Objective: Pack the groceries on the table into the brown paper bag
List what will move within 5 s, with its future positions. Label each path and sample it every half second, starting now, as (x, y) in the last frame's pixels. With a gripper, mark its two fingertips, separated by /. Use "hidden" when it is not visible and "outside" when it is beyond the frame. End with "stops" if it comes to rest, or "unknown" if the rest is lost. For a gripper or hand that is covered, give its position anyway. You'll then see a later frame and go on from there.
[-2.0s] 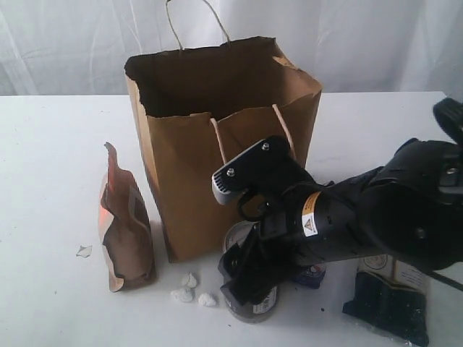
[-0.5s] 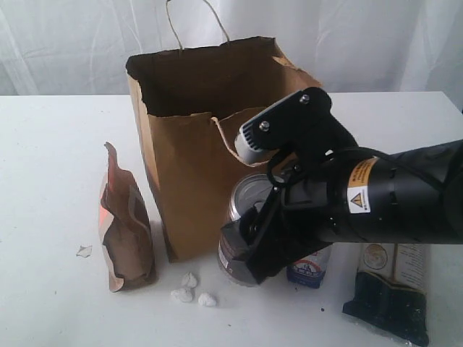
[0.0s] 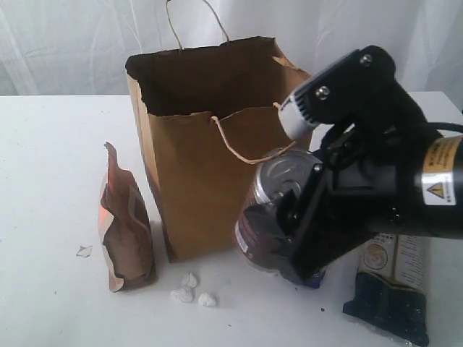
dark can with silver lid: (278, 211) (385, 181) (315, 34) (235, 53) (232, 78) (233, 86) (235, 93) (240, 101) hidden hidden hidden
robot's right gripper: (252, 215)/(302, 168) (353, 187)/(410, 136) outside (203, 45)/(256, 9) (197, 67)/(248, 44) (197, 71)/(249, 51) (191, 73)/(253, 49) (189, 69)/(256, 41) (197, 17)/outside outside outside

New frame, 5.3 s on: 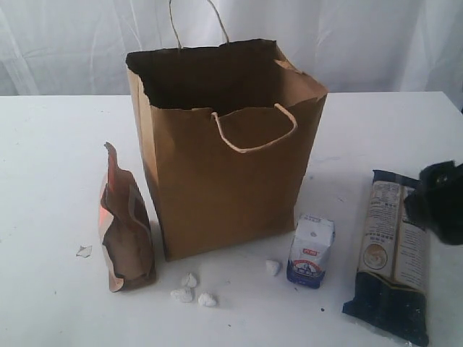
small blue and white carton: (311, 251) (311, 251) (311, 251) (311, 251) (308, 254) (314, 269) (324, 289) (320, 293) (320, 293) (323, 293) (341, 278)
robot's right gripper: (410, 210)/outside (375, 267)/(430, 222) (322, 287)/(348, 227) (298, 274)/(319, 217) (302, 249)/(311, 226) (321, 270)/(333, 247) (331, 282)/(343, 258) (313, 296)/(339, 251) (300, 303)/(329, 252) (300, 309)/(319, 277) (312, 294)/(340, 269)

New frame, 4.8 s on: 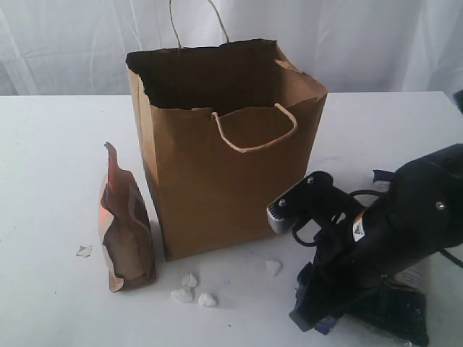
small blue and white carton: (326, 294) (364, 253) (361, 95) (277, 52) hidden hidden hidden hidden hidden hidden hidden
robot's right gripper: (301, 302)/(324, 276) (339, 263)/(372, 240) (343, 85)/(385, 66) (252, 43)/(287, 25) (210, 102)/(239, 85) (193, 102)/(236, 77) (194, 91)/(234, 68) outside outside outside (424, 183)/(424, 183)

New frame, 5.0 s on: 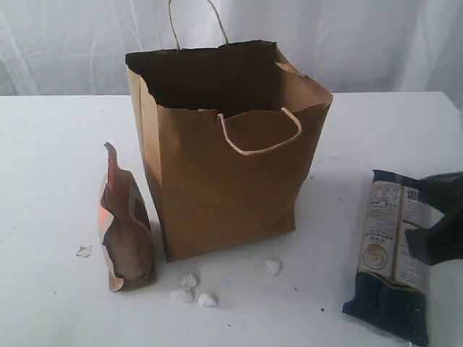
robot's right gripper: (424, 183)/(424, 183) outside outside outside outside outside stops

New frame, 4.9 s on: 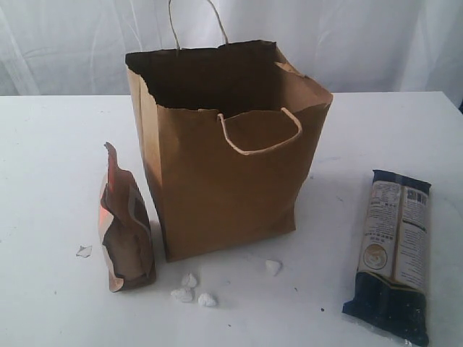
brown pouch with white square: (127, 223) (127, 223) (127, 223) (127, 223) (127, 223) (127, 223) (127, 223) (112, 226) (58, 200) (55, 69) (172, 10)
robot's left gripper: outside outside outside outside outside/(53, 47) (64, 95)/(141, 81) (94, 125)/(166, 119) (132, 137)/(145, 136) (77, 110)/(82, 111) outside outside

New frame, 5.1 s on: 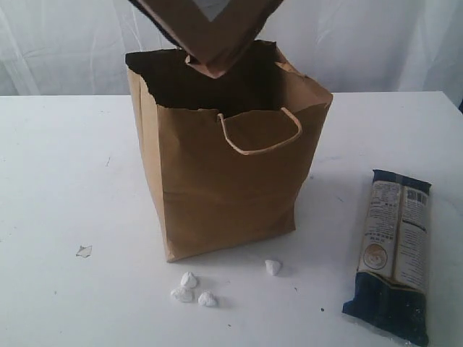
brown pouch with white square: (201, 3) (216, 35) (209, 51) (203, 68) (200, 78) (200, 80) (197, 75) stops

